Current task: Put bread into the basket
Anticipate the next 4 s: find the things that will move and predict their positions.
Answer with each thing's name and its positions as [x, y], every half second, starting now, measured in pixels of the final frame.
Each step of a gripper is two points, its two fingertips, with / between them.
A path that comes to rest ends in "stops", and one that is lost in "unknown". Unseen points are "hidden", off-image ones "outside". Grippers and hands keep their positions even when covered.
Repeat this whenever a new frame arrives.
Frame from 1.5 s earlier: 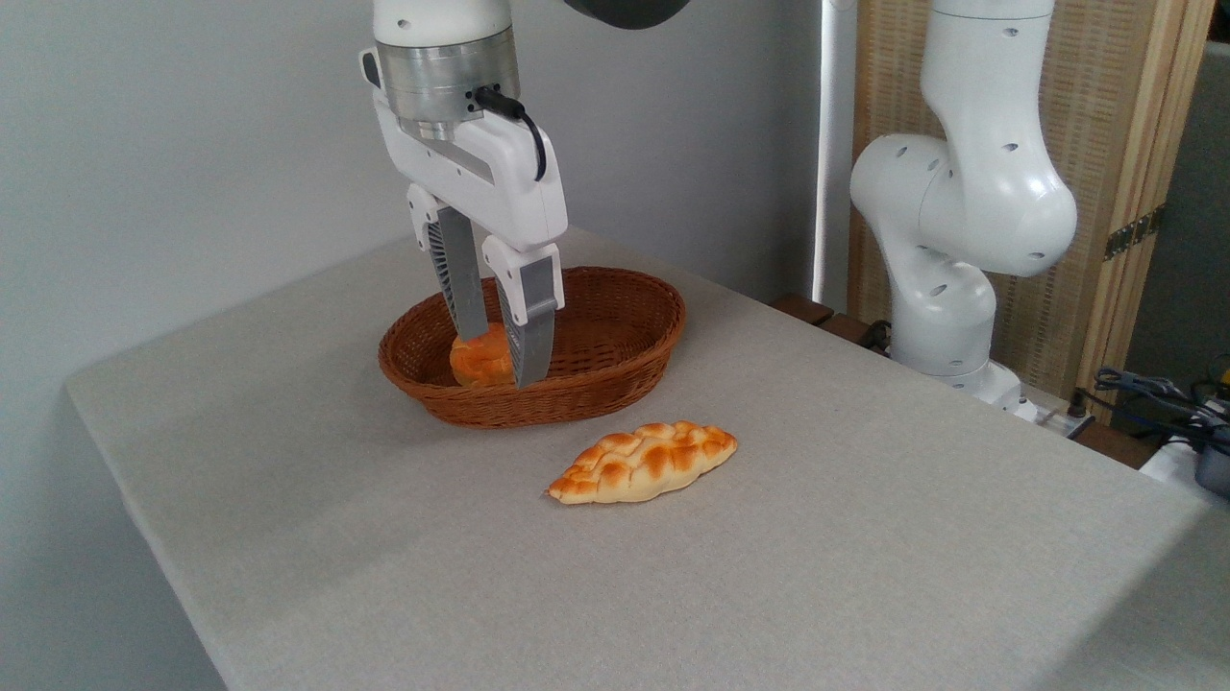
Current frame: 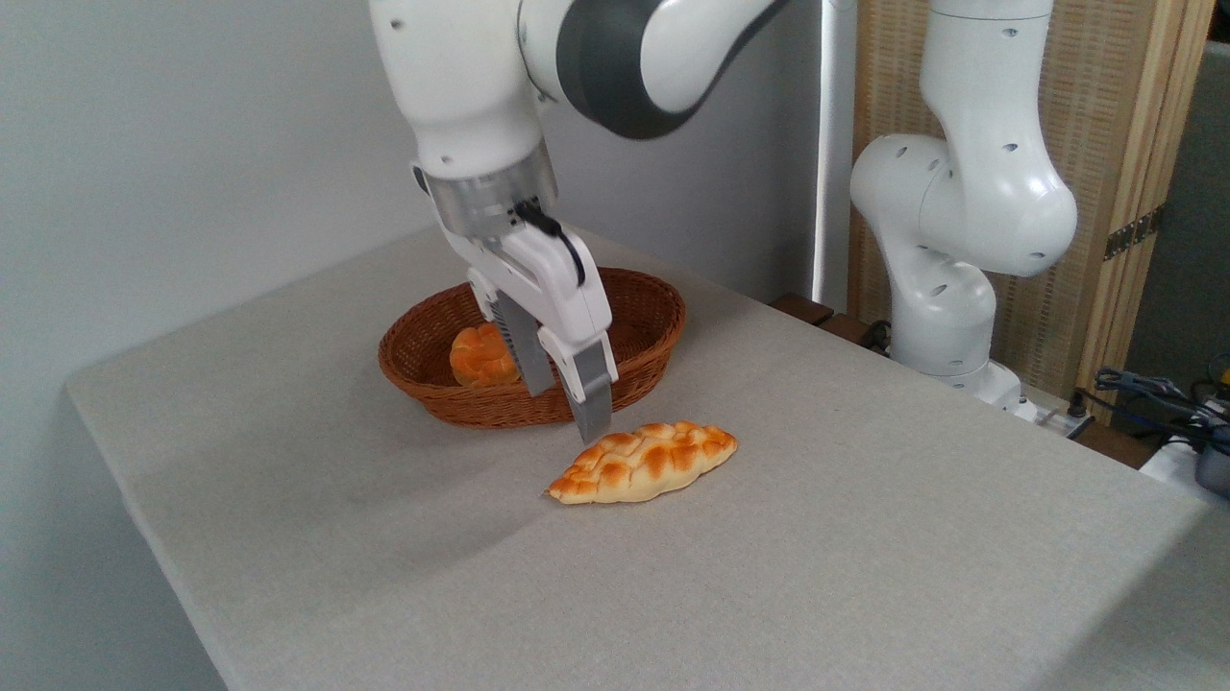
long braided golden bread: [644, 463] [644, 463] [644, 463] [637, 456] [604, 423] [571, 390] [550, 364] [545, 349] [540, 334]
robot gripper: [538, 392]/[594, 438] [585, 426]/[631, 475] [598, 448]/[640, 495] [596, 446]/[633, 485] [567, 409]/[600, 445] [538, 372]/[566, 404] [519, 344]/[542, 373] [513, 329]/[534, 357] [508, 315]/[526, 341]

